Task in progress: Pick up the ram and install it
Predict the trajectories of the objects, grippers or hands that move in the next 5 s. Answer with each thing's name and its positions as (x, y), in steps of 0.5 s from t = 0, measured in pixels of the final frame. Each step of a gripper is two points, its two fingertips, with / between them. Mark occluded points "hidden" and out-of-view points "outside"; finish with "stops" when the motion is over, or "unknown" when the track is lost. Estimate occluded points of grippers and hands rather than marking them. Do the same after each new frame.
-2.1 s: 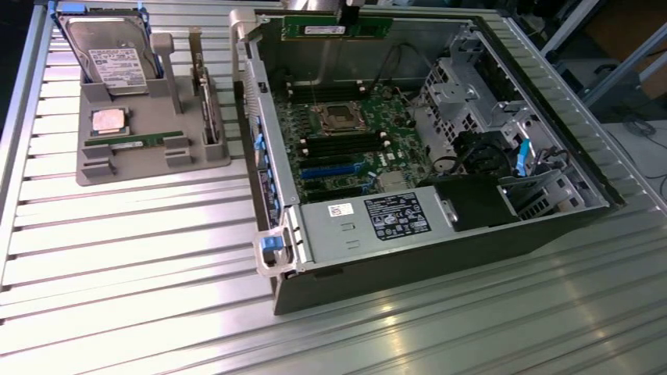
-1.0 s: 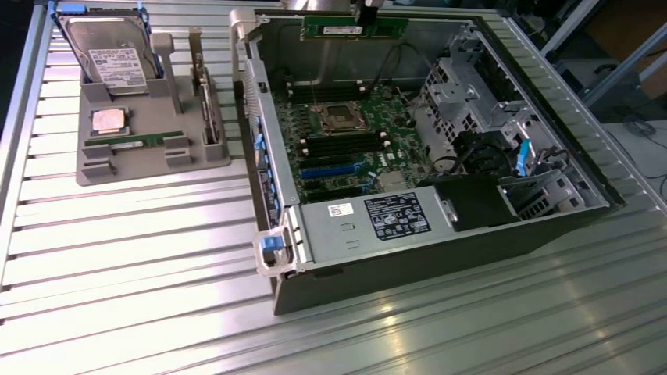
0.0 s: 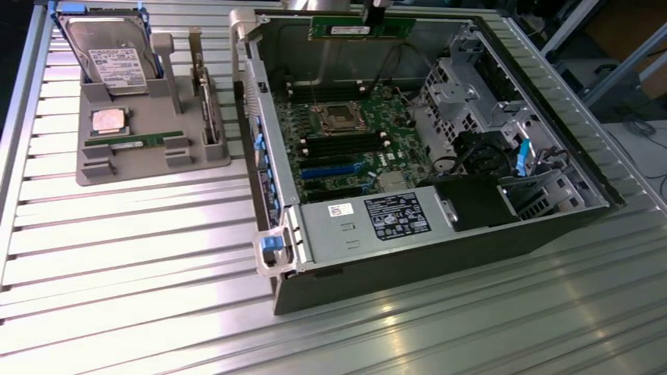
green RAM stick: (362, 29) (366, 29) (371, 29) (376, 29) (387, 30) (396, 32) (405, 33) (411, 35) (418, 37) (424, 38) (424, 39)
black robot gripper: (373, 26)/(372, 21) (376, 26)/(375, 21) (381, 27)/(380, 22) (387, 27)/(386, 22) (398, 28)/(397, 23) (408, 29)/(407, 24) (416, 31)/(415, 26) (423, 33)/(421, 28) (429, 35)/(428, 30) (435, 36)/(434, 30) (435, 36)/(434, 31)

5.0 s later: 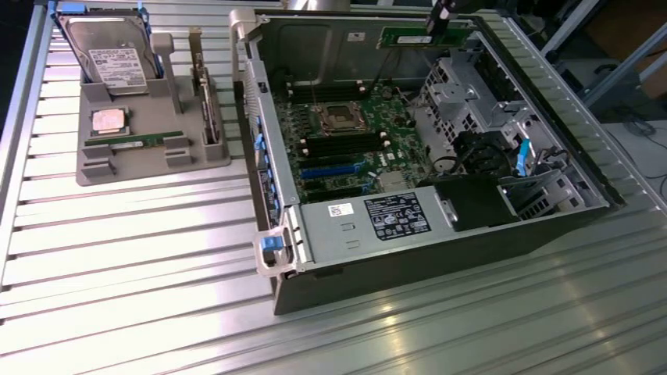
green RAM stick: (424, 39) (424, 40) (423, 42) (422, 44) (420, 47) (419, 49) (418, 51) (418, 53) (417, 55) stops
black robot gripper: (435, 36)/(434, 31) (434, 38)/(433, 33) (433, 40)/(432, 35) (432, 42)/(431, 37) (431, 45)/(430, 39) (430, 46)/(429, 41) (429, 48)/(428, 43) (428, 50)/(427, 45) (427, 52)/(426, 47) stops

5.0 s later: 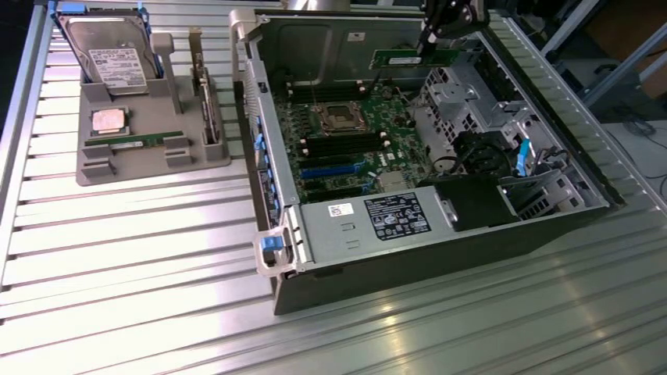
green RAM stick: (415, 58) (413, 61) (412, 64) (411, 66) (410, 67) (409, 69) (408, 71) (407, 73) (406, 75) stops
black robot gripper: (424, 56)/(423, 51) (423, 59)/(422, 54) (422, 62)/(421, 56) (421, 64)/(420, 58) (420, 65)/(419, 60) (419, 67)/(418, 62) (418, 69)/(417, 64) (417, 71)/(416, 66) (415, 73)/(414, 68) stops

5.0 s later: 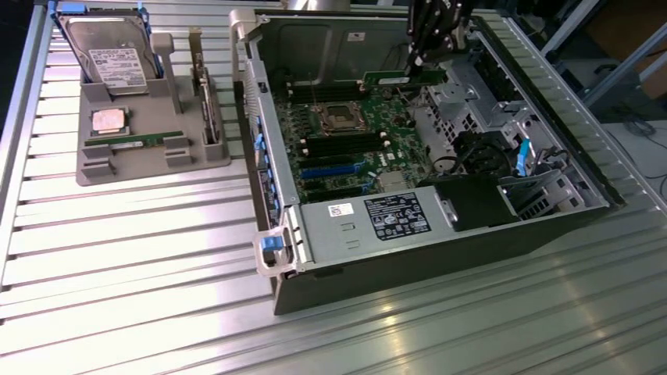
green RAM stick: (404, 78) (404, 80) (403, 82) (402, 83) (401, 84) (400, 85) (400, 87) (399, 88) stops
black robot gripper: (414, 76)/(413, 71) (412, 78)/(411, 73) (411, 80)/(410, 75) (411, 81)/(410, 76) (410, 82)/(409, 77) (410, 83)/(409, 78) (409, 85)/(408, 79) (409, 86)/(408, 81) stops

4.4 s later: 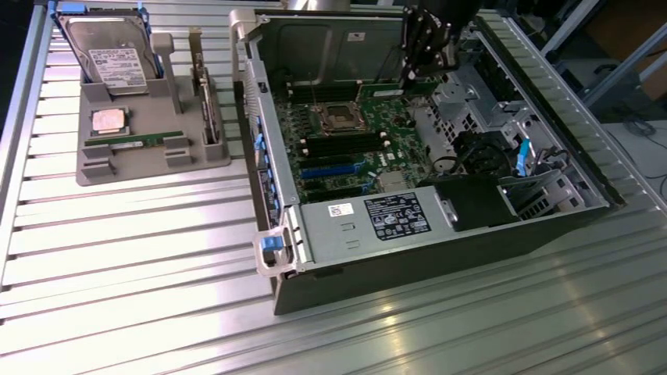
green RAM stick: (398, 91) (397, 92) (397, 93) (396, 94) (395, 96) (395, 97) (394, 99) (393, 100) stops
black robot gripper: (407, 89)/(406, 83) (407, 90)/(406, 84) (406, 91)/(405, 86) (405, 92)/(404, 87) (405, 94)/(404, 88) (404, 95)/(403, 90) (403, 97)/(402, 91) (402, 98)/(401, 93) (401, 99)/(400, 94) stops

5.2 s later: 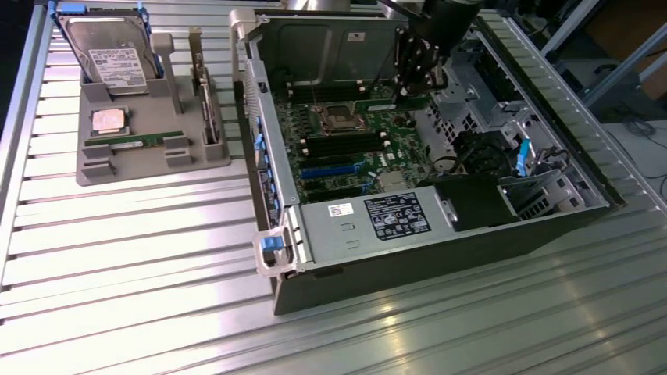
green RAM stick: (391, 105) (390, 106) (390, 107) (389, 108) (389, 109) (388, 111) (387, 112) (384, 114) (378, 118) (371, 122) (363, 125)
black robot gripper: (399, 103)/(398, 98) (399, 104)/(397, 99) (398, 105)/(397, 101) (397, 106)/(396, 102) (397, 107)/(396, 103) (396, 109)/(395, 104) (395, 110)/(394, 106) (392, 111)/(391, 107) (385, 116)/(384, 112) (378, 120)/(377, 116) (370, 123)/(369, 119)

